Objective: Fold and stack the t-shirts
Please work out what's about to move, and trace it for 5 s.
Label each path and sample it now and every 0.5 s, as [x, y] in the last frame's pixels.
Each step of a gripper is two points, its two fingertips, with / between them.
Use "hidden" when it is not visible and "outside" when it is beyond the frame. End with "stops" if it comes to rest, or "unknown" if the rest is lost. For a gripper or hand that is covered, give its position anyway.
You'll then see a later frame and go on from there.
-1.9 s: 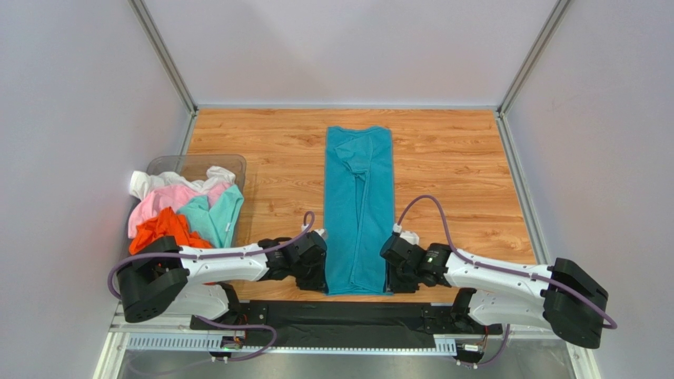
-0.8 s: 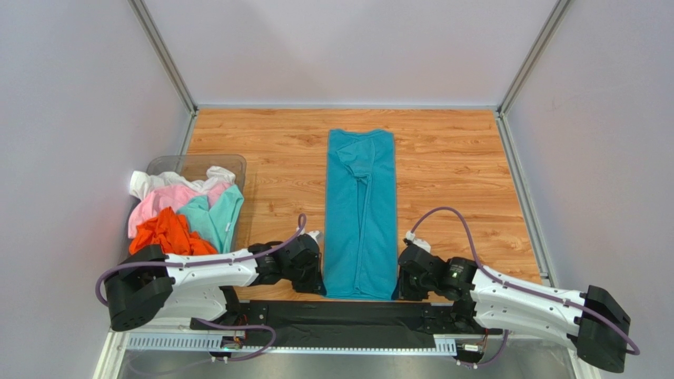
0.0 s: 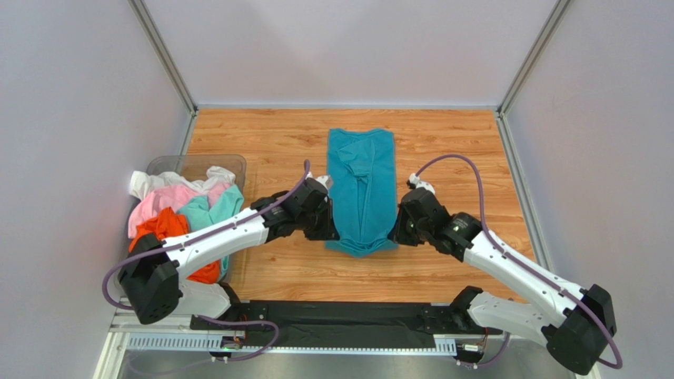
robot's left gripper: [338, 237]/[338, 237] [340, 196]/[340, 196] [337, 182]/[337, 182] [334, 187]/[334, 187] [321, 187]/[346, 182] [308, 201]/[334, 196] [311, 226]/[335, 221] [323, 227]/[332, 225] [328, 227]/[328, 227] [329, 228]/[329, 228] [322, 254]/[322, 254]
robot's right gripper: [390, 236]/[390, 236] [390, 198]/[390, 198] [389, 183]/[389, 183] [386, 184]/[387, 184] [375, 178]/[400, 185] [373, 197]/[399, 202] [379, 220]/[405, 227] [379, 225]/[405, 233] [380, 222]/[399, 228] [388, 227]/[390, 228] [389, 249]/[389, 249]

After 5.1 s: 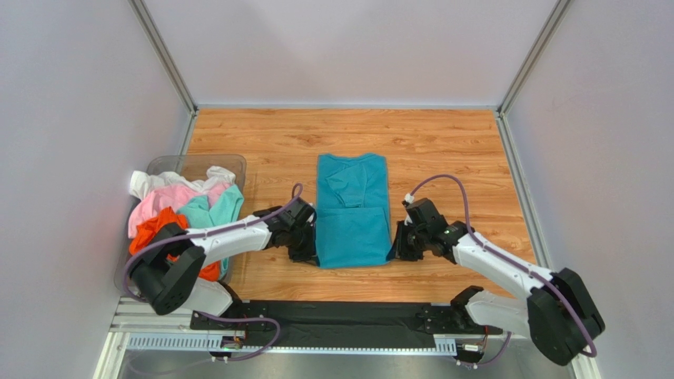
teal t-shirt: [353, 211] [354, 244] [353, 251] [354, 248] [358, 240] [358, 229] [358, 222] [359, 218] stops
robot's left gripper: [319, 264]/[319, 264] [311, 283]/[311, 283] [307, 275]/[307, 275] [318, 254]/[318, 254] [324, 238]/[324, 238] [321, 223]/[321, 223] [328, 201]/[328, 201] [335, 192]/[335, 192] [331, 191]/[343, 187] [330, 184]/[352, 179] [340, 197]/[361, 191]
robot's right gripper: [388, 258]/[388, 258] [390, 291]/[390, 291] [388, 292]/[388, 292] [390, 276]/[390, 276] [394, 255]/[394, 255] [390, 230]/[390, 230] [393, 210]/[393, 210] [395, 206]/[395, 206] [390, 195]/[403, 205] [372, 191]/[394, 202] [359, 199]/[383, 208]

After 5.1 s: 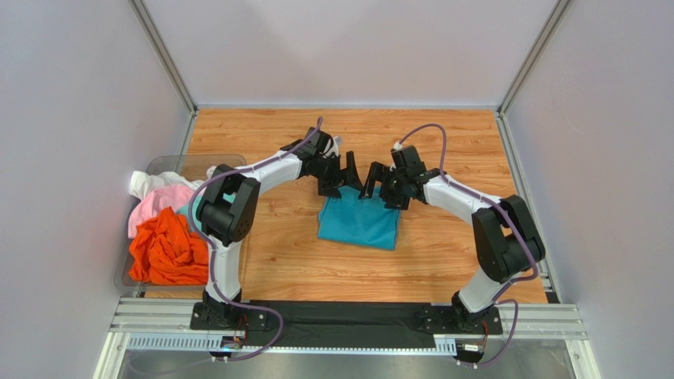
teal t-shirt: [360, 216] [364, 210] [365, 208] [365, 208] [365, 208] [365, 208] [368, 208] [348, 188] [307, 158] [269, 141] [243, 139]
robot's left gripper: [342, 196]/[363, 189] [339, 197]/[359, 189] [328, 188]/[349, 182] [279, 220]/[303, 216] [290, 223]/[315, 217] [320, 213]/[338, 210] [338, 212]/[340, 212] [328, 191]/[328, 191] [278, 147]/[278, 147] [246, 134]/[246, 134] [214, 136]/[214, 136]
robot's right gripper: [361, 197]/[385, 205] [364, 190]/[388, 196] [378, 177]/[405, 180] [401, 204]/[430, 208] [401, 214]/[430, 220] [410, 222]/[439, 229] [412, 225]/[441, 232] [414, 225]/[443, 232] [417, 225]/[447, 233] [422, 224]/[453, 232] [426, 226]/[457, 235]

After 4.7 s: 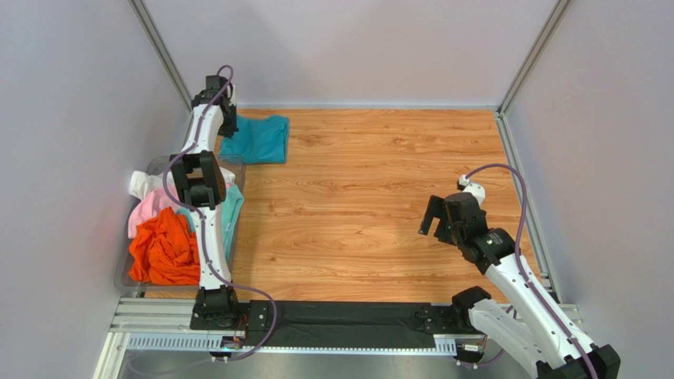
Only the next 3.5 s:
teal t-shirt: [255, 140] [231, 138] [225, 139] stops
robot's left gripper: [230, 136]/[230, 136] [205, 135]/[205, 135] [185, 131]/[211, 129] [199, 115]/[225, 109] [274, 151]/[300, 149] [293, 203]/[322, 206] [260, 236]/[289, 235] [254, 236]/[284, 233]

